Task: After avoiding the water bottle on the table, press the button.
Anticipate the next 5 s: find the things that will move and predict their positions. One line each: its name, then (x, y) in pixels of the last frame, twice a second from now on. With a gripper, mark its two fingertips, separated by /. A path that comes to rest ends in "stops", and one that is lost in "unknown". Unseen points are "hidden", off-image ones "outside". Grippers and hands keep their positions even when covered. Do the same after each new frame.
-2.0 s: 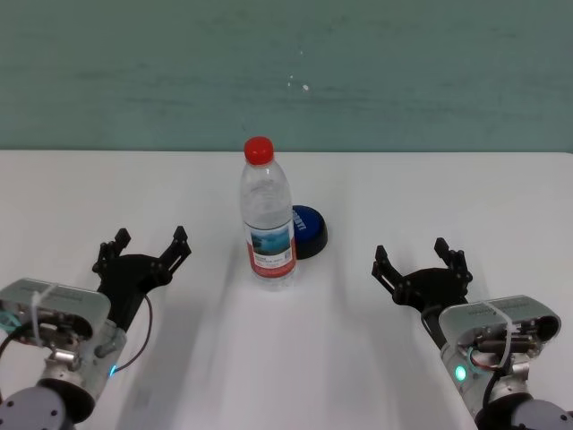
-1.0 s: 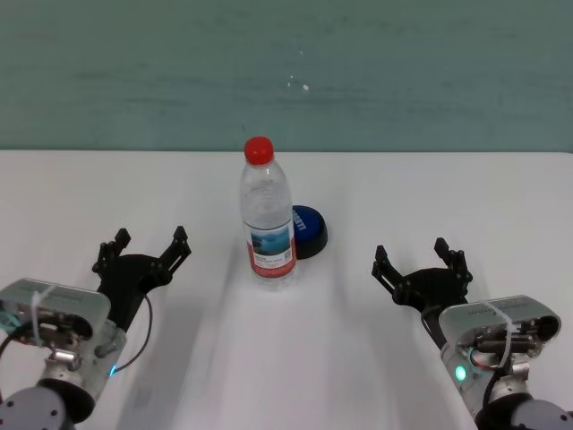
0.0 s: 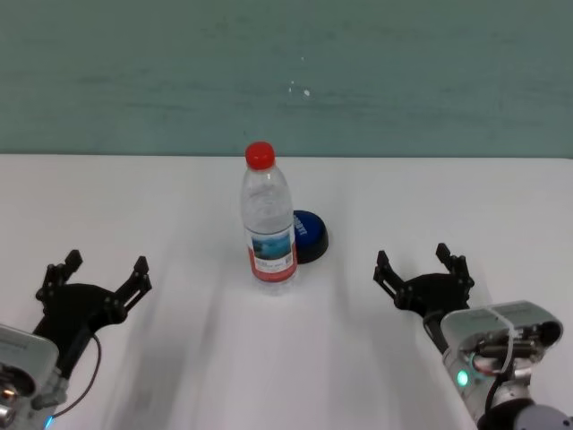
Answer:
left gripper: (76, 254)/(142, 260) (119, 254)/(180, 271) (172, 247)/(227, 270) (195, 244)/(248, 269) (197, 244)/(250, 269) (197, 243)/(250, 269) (186, 245)/(239, 273) (147, 250)/(201, 281) (109, 244)/(163, 277) (95, 222)/(147, 256) (100, 192)/(147, 223)

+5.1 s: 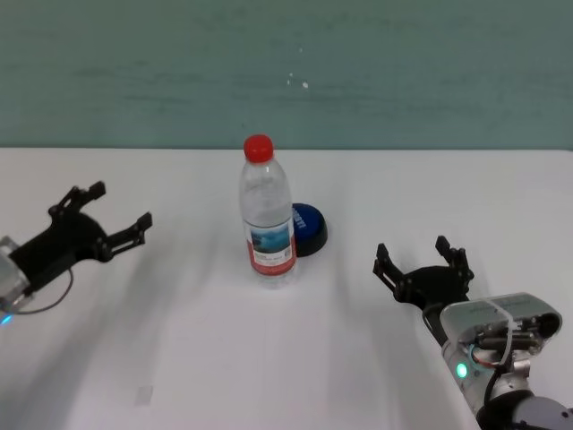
left gripper: (101, 186)/(148, 217) (138, 171)/(181, 204) (161, 171)/(202, 204) (179, 170)/(218, 202) (190, 169)/(230, 201) (193, 170)/(233, 202) (188, 173)/(227, 204) (164, 188)/(207, 219) (142, 208)/(188, 239) (127, 227)/(177, 258) (143, 239)/(193, 272)

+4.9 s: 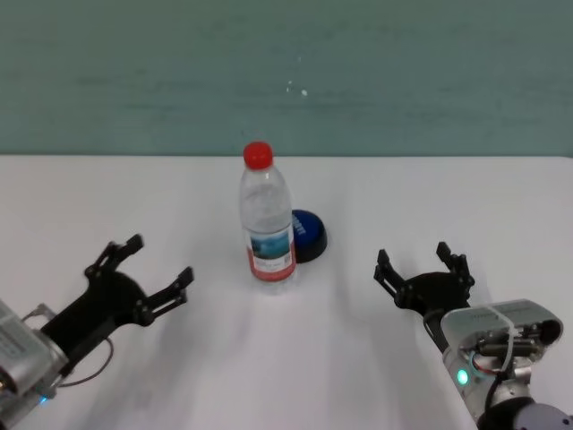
left gripper: (139, 238)/(189, 271) (162, 243)/(211, 277) (177, 243)/(227, 273) (179, 256)/(231, 280) (165, 263)/(221, 281) (162, 267)/(219, 285) (158, 271)/(217, 288) (165, 268)/(223, 288) (174, 261)/(231, 285) stops

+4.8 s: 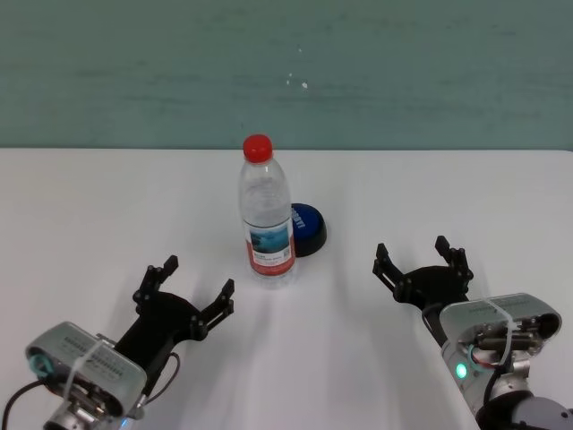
right gripper: (381, 247)/(441, 240) (377, 237)/(438, 227) (369, 221)/(432, 205) (357, 234)/(420, 204) (332, 264)/(389, 223) (331, 289)/(383, 250) (334, 308)/(383, 269) (342, 312)/(391, 272) (351, 304)/(401, 263) (364, 297)/(414, 258) (375, 285)/(424, 249)

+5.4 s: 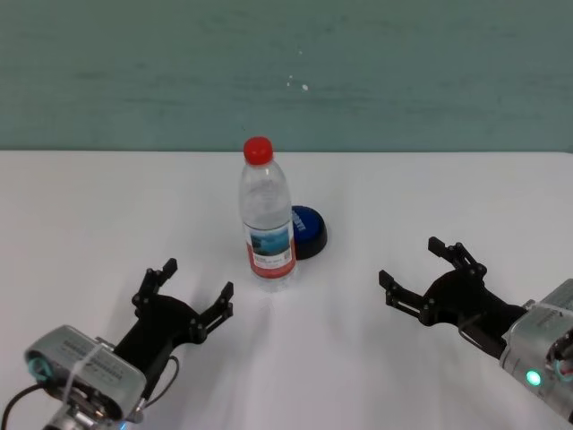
right gripper: (383, 275)/(432, 242) (366, 251)/(413, 219) (350, 236)/(396, 203) (336, 222)/(380, 190) (330, 206)/(373, 177) (325, 203)/(367, 174) (321, 202)/(362, 174) (317, 200)/(357, 173) (313, 200)/(352, 174) (309, 205)/(348, 179) (309, 210)/(347, 183)

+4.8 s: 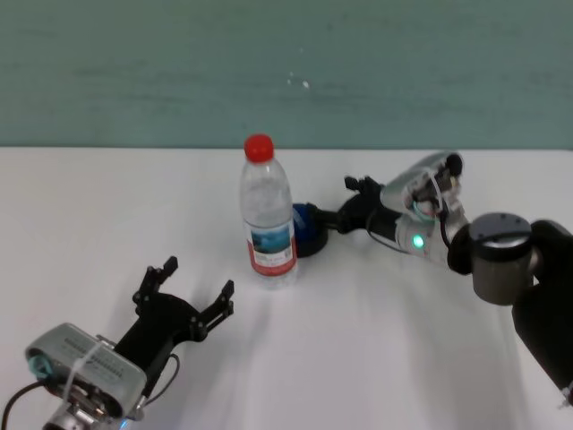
right gripper: (310, 208)/(348, 181) (308, 213)/(346, 185) (307, 215)/(344, 187) (306, 216)/(343, 188) (304, 220)/(341, 190) (307, 213)/(344, 185) (310, 206)/(348, 179) (321, 198)/(362, 172) (339, 186)/(384, 160) (357, 181)/(404, 154) (392, 195)/(443, 169)

